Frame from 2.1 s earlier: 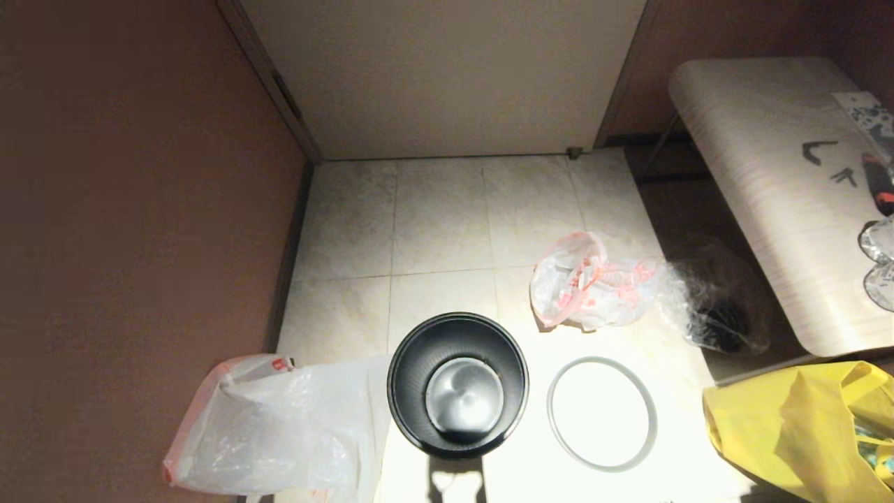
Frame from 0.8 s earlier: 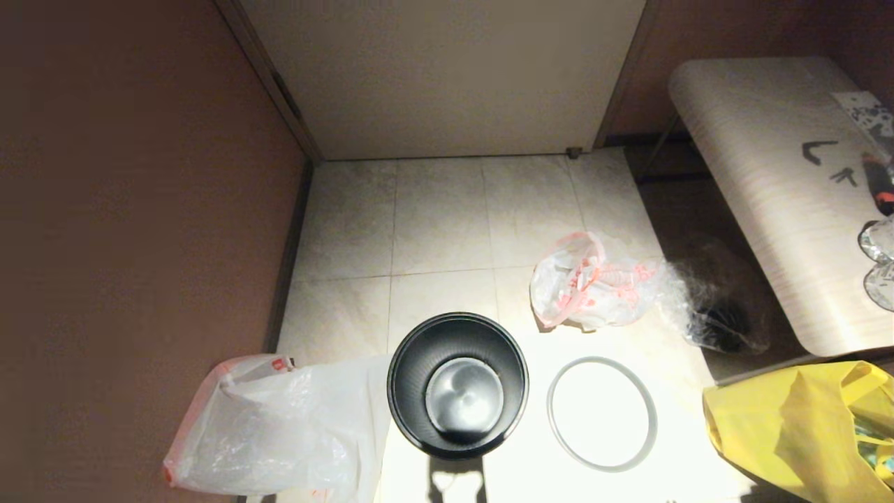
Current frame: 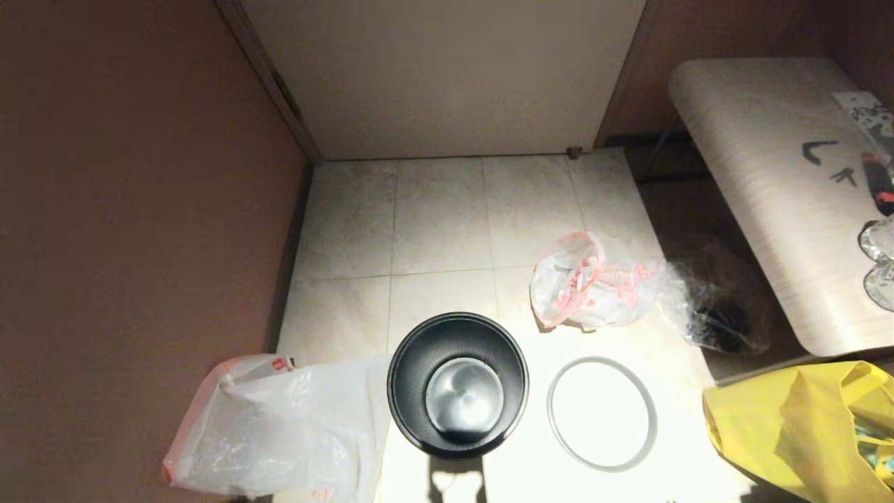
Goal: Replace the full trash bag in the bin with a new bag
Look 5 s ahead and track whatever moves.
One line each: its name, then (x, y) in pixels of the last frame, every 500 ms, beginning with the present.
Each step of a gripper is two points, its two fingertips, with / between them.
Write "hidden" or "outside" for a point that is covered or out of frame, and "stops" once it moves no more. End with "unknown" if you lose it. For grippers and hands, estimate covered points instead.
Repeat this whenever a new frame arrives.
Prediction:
robot's left gripper: outside (147, 490)/(148, 491) (245, 480)/(246, 481) (327, 418)/(328, 418) (353, 386)/(354, 386) (349, 381)/(351, 381) (354, 342)/(355, 342) (354, 347)/(355, 347) (338, 357)/(363, 344) (329, 363)/(366, 343) (348, 378)/(391, 362)

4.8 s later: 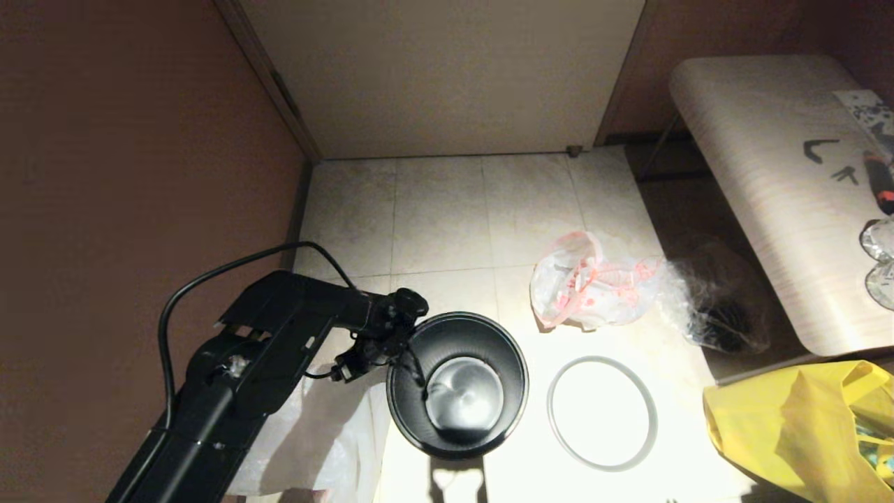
white plastic bag with red trim: (282, 429) (282, 429) (282, 429) (282, 429) (283, 429) (284, 429) (284, 429) (284, 429) (287, 426) (295, 422) (311, 424)
black round trash bin: (458, 386) (476, 392) (486, 395) stops
robot's left gripper: (336, 375)/(378, 357) (361, 380)/(407, 366) (335, 372)/(381, 359) (330, 365)/(374, 348) (320, 369)/(362, 346) (326, 382)/(365, 354) (319, 389)/(358, 363) (315, 396)/(355, 372) (328, 389)/(344, 380) (336, 388)/(337, 388) (333, 397)/(334, 397)

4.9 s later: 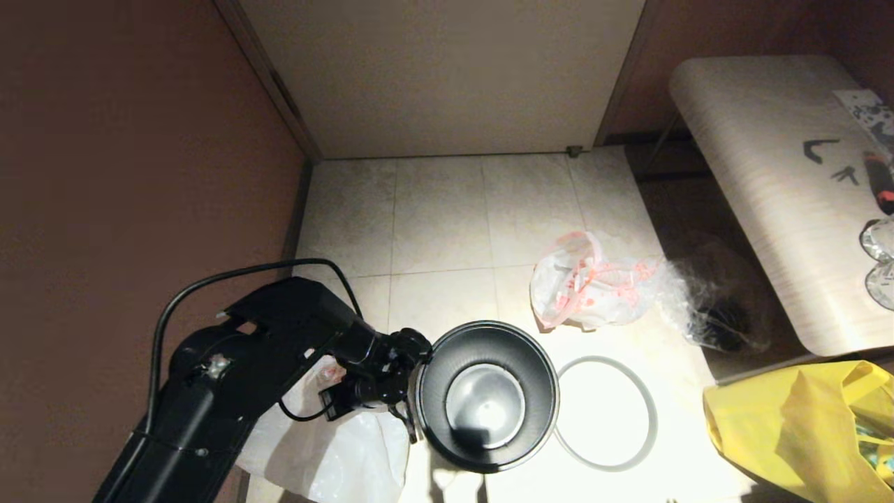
white plastic bag with red trim: (310, 423) (318, 429) (326, 433) (332, 437) (329, 442) (333, 447) (338, 445) (343, 444) (347, 443) stops
robot's left gripper: (336, 396)/(337, 395) (312, 407)/(313, 407) (331, 412)/(332, 411) (323, 415)/(325, 414) (312, 429)/(314, 429) (320, 430)/(322, 429) (354, 392)/(355, 392) (371, 359)/(395, 348) (379, 356)/(420, 336) (376, 364)/(421, 343) (375, 375)/(403, 362)

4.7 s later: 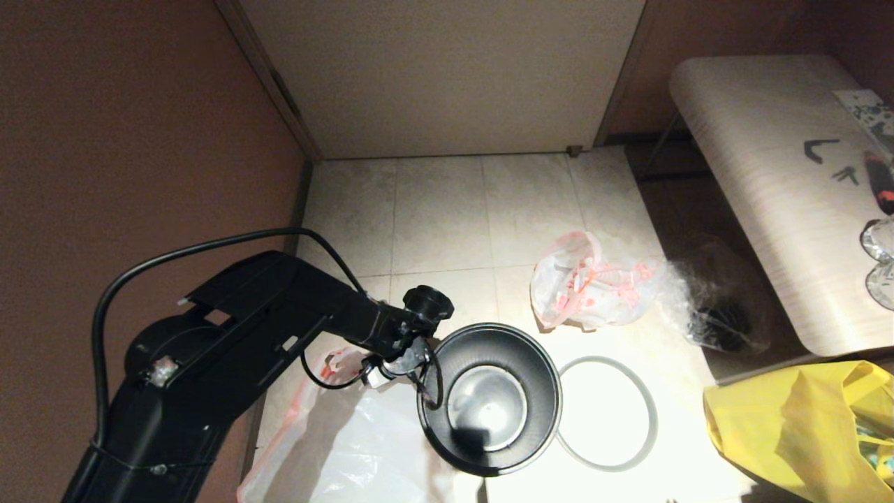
white plastic bag with red trim: (349, 436) (350, 439) (352, 440) (356, 431) (355, 425) (364, 424) (392, 427) (411, 429) (421, 426) (424, 421) (418, 418)
robot's left gripper: (372, 375)/(417, 354) (381, 369)/(384, 368) (343, 375)/(344, 375) (305, 395)/(307, 395) (371, 355)/(373, 354) (441, 367)/(442, 367) (449, 359)/(450, 358) (480, 348)/(481, 348) (467, 356)/(467, 356) (459, 365)/(461, 366) (441, 356)/(470, 359)

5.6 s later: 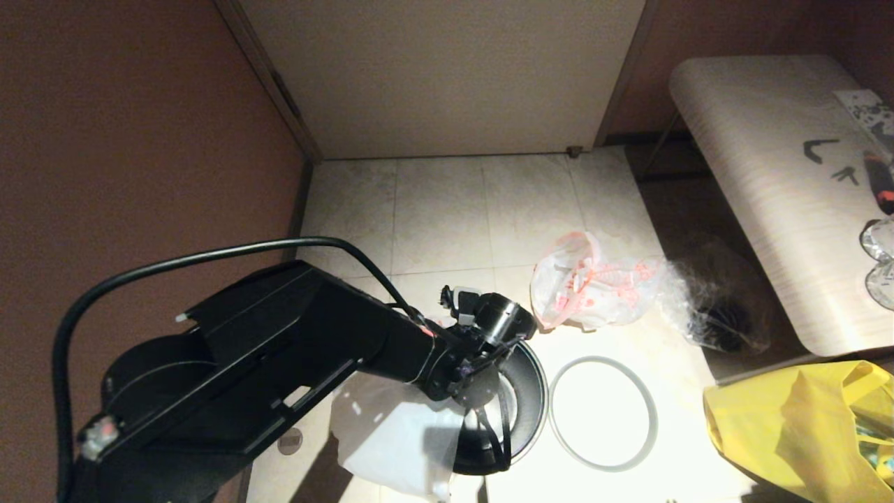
robot's left gripper: (425, 345)/(476, 352) (433, 351)/(490, 361) (452, 357)/(504, 362) (442, 292)/(444, 292) (431, 271)/(433, 271) (430, 279)/(432, 278) (431, 284)/(433, 284) (415, 315)/(417, 314) (398, 373)/(399, 373) (370, 402)/(371, 402) (386, 352)/(387, 352)

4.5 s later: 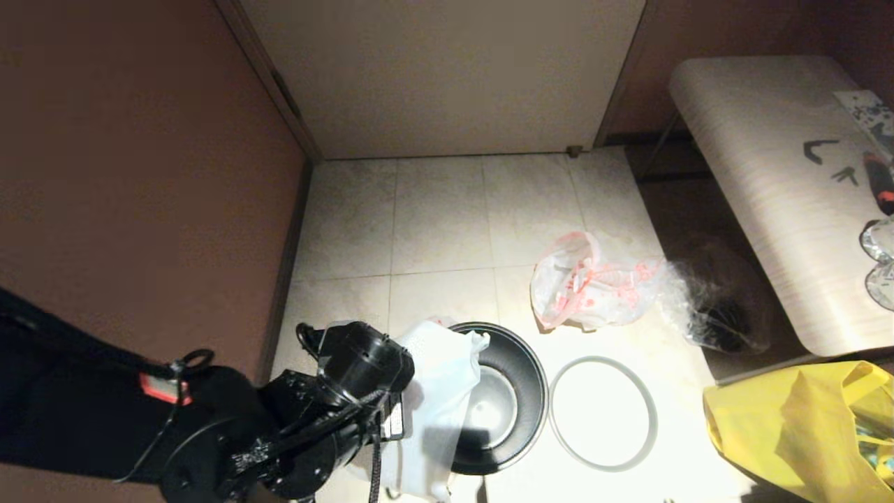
robot's left gripper: (372, 403)/(373, 403) (386, 356)/(388, 356) (378, 336)/(379, 336) (381, 334)/(382, 334) (378, 326)/(379, 326) (342, 291)/(344, 291) (334, 281)/(336, 281) (335, 281)/(336, 281) (341, 286)/(342, 286) stops
robot's right gripper: outside outside outside outside (685, 251)/(686, 251) (541, 309)/(542, 308) (481, 363)/(513, 355) (452, 365)/(499, 361) (450, 375)/(477, 372) (475, 389)/(476, 389) (495, 387)/(496, 386)

